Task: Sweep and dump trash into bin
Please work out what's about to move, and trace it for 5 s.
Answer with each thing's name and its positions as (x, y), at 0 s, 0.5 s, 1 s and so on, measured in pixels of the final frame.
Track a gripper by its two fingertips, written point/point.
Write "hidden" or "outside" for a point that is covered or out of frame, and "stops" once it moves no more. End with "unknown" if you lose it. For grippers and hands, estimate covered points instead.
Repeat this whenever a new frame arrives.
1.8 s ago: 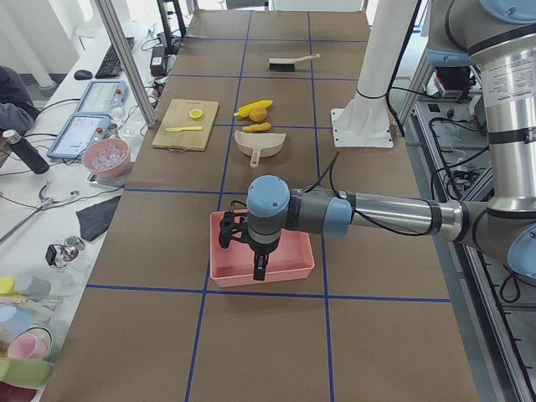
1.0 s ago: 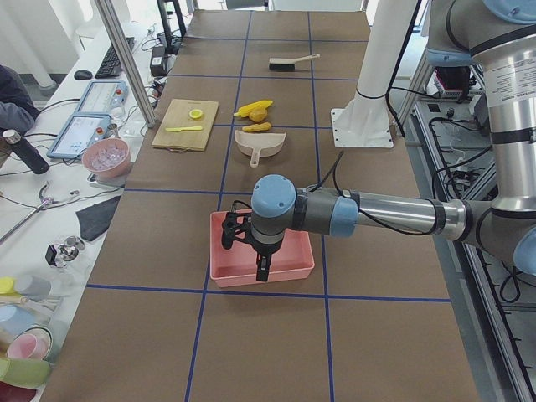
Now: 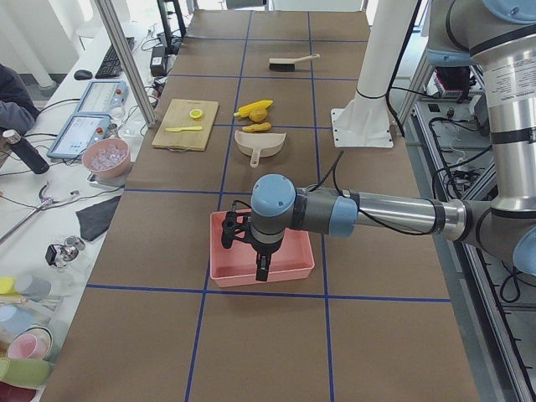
robot's left gripper: (261, 275)/(265, 245) (256, 268)/(262, 239) (241, 233)/(254, 210) (239, 200)/(258, 183) (245, 180)/(267, 170) (247, 153)/(269, 154) (247, 154)/(268, 156) (244, 155)/(265, 157) (242, 157)/(263, 159) (241, 159)/(262, 161) (243, 162)/(264, 164)
robot's right gripper: (267, 6)/outside (261, 5)/outside (256, 11)/(256, 4) (259, 25)/(263, 20) (271, 33)/(273, 28) (280, 45)/(281, 39) (290, 54)/(290, 46) (299, 59)/(298, 52) (303, 62)/(301, 53) (301, 62)/(301, 54) (303, 67)/(304, 58)

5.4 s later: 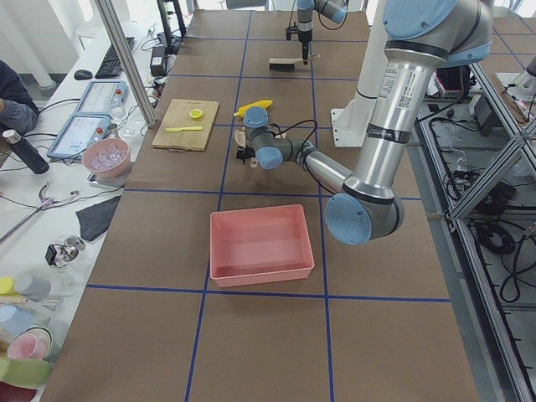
hand brush with black bristles: (290, 63) (290, 63) (290, 63) (287, 60) (284, 60) (274, 67) (265, 74) (263, 82) (264, 90) (265, 98) (266, 101)
robot's right gripper: (306, 66)/(307, 57) (307, 66)/(307, 58) (307, 67)/(307, 60) (306, 66)/(306, 63) (301, 60)/(300, 58) (290, 65)/(289, 63) (282, 75)/(281, 72) (276, 83)/(276, 80) (274, 91)/(274, 88) (284, 99)/(283, 96) (286, 102)/(285, 99)

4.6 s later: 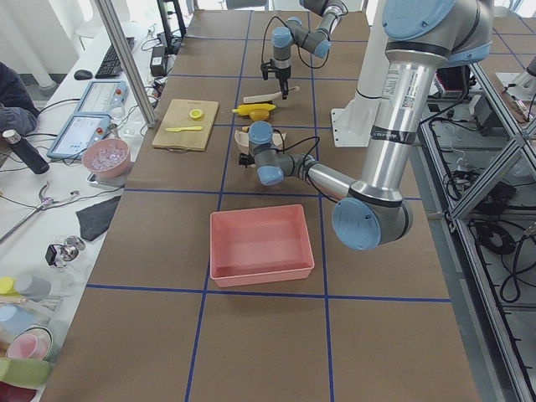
hand brush with black bristles: (265, 99) (266, 102) (265, 107) (264, 113) (266, 117) (267, 120) (267, 123) (264, 124) (261, 123) (258, 118) (259, 110)
yellow toy corn cob: (255, 109) (255, 112) (255, 118) (255, 124) (254, 127) (254, 131) stops
brownish toy potato: (259, 115) (262, 118) (265, 123) (268, 129) (270, 133) (271, 136) (272, 139) (271, 140) (271, 140) hidden hidden
toy ginger root: (257, 127) (257, 127) (256, 130) (255, 133) (255, 136) (255, 138) stops
robot's left gripper: (247, 166)/(268, 166) (247, 166)/(268, 166) (247, 166)/(268, 166) (247, 165)/(268, 166) (247, 165)/(268, 165) (247, 166)/(268, 167) (247, 166)/(267, 166) (246, 165)/(266, 166) (236, 164)/(256, 166) (238, 158)/(258, 162) (242, 161)/(262, 163)
robot's right gripper: (284, 99)/(284, 96) (286, 102)/(285, 99) (283, 110)/(283, 107) (282, 117)/(282, 114) (284, 124)/(284, 122) (286, 127)/(286, 125) (285, 128)/(285, 127) (284, 130)/(284, 128) (277, 127)/(278, 125) (275, 124)/(276, 122) (277, 117)/(277, 115)

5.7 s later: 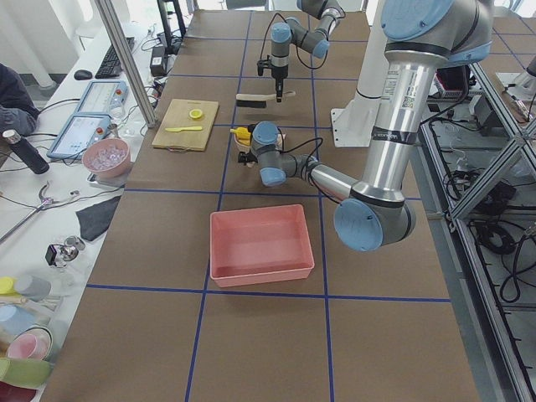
hand brush with black bristles: (260, 100) (263, 89) (266, 79) (269, 68) (271, 62) (273, 55) (277, 51) (280, 47) (284, 44) (288, 44) (293, 45)
beige dustpan: (258, 145) (257, 145) (256, 144) (255, 144) (255, 144) (254, 145) (262, 168) (274, 199) (285, 229) (288, 240) (287, 244)
yellow toy corn cob: (252, 133) (251, 134) (250, 134) (250, 135) (248, 133) (247, 132) (252, 156) (259, 188) (266, 219) (263, 229) (256, 230)
brownish toy potato: (271, 139) hidden hidden hidden hidden (265, 134) (274, 156) (285, 185) (297, 214) hidden hidden
toy ginger root: (253, 141) (252, 141) (252, 141) (251, 142) (251, 141) (250, 141) (257, 166) (266, 201) (275, 235) (272, 246) (262, 248)
robot's left gripper: (245, 163)/(265, 163) (248, 163)/(265, 163) (254, 162)/(262, 162) (255, 160)/(263, 160) (260, 154)/(268, 155) (262, 156)/(271, 156) (266, 184)/(275, 183) (292, 221)/(300, 217) (315, 252)/(322, 247) (320, 264)/(327, 257) (318, 260)/(326, 253)
robot's right gripper: (279, 102)/(278, 99) (281, 86)/(280, 82) (283, 80)/(283, 77) (287, 70)/(287, 66) (292, 61)/(291, 57) (295, 56)/(294, 52) (294, 49)/(293, 45) (298, 50)/(297, 46) (302, 45)/(302, 43) (306, 46)/(306, 44) (313, 47)/(313, 45)

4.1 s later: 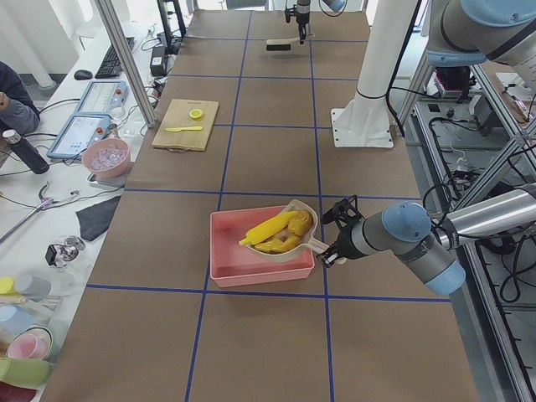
hand brush with black bristles: (285, 43) (289, 44) (294, 45) (299, 47) stops
beige dustpan: (288, 238) (287, 241) (286, 244) (286, 248) (277, 222) (268, 194) (270, 176) (275, 160) (280, 145) (274, 142) (272, 142)
yellow toy corn cob: (268, 229) (261, 229) (254, 230) (247, 231) stops
brownish toy potato: (300, 222) hidden hidden hidden hidden (283, 248) stops
toy ginger root: (278, 245) (269, 246) (260, 248) (251, 250) stops
robot's left gripper: (318, 257)/(325, 251) (319, 264)/(327, 257) (318, 260)/(325, 253) (315, 259)/(323, 253) (313, 248)/(322, 242) (293, 212)/(302, 207) (283, 188)/(292, 186) (277, 171)/(286, 172) (275, 160)/(283, 161) (266, 155)/(273, 157) (263, 156)/(270, 158)
robot's right gripper: (303, 46)/(302, 43) (308, 46)/(308, 44) (315, 47)/(314, 45) (316, 47)/(315, 45) (316, 48)/(315, 46) (316, 49)/(315, 47) (316, 50)/(315, 47) (316, 51)/(315, 46) (313, 51)/(311, 43) (303, 44)/(300, 37) (282, 29)/(280, 21)

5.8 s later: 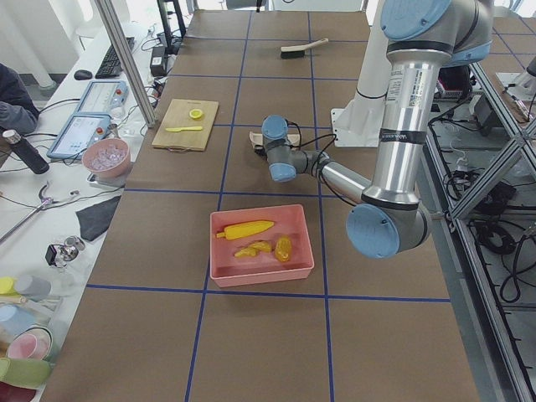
robot's left gripper: (268, 157)/(275, 158) (267, 156)/(274, 157) (266, 156)/(274, 157) (261, 153)/(280, 156) (257, 147)/(278, 147) (245, 178)/(267, 171) (249, 233)/(267, 217) (266, 287)/(274, 259) (268, 291)/(265, 260) (256, 271)/(251, 242) (257, 270)/(252, 241)

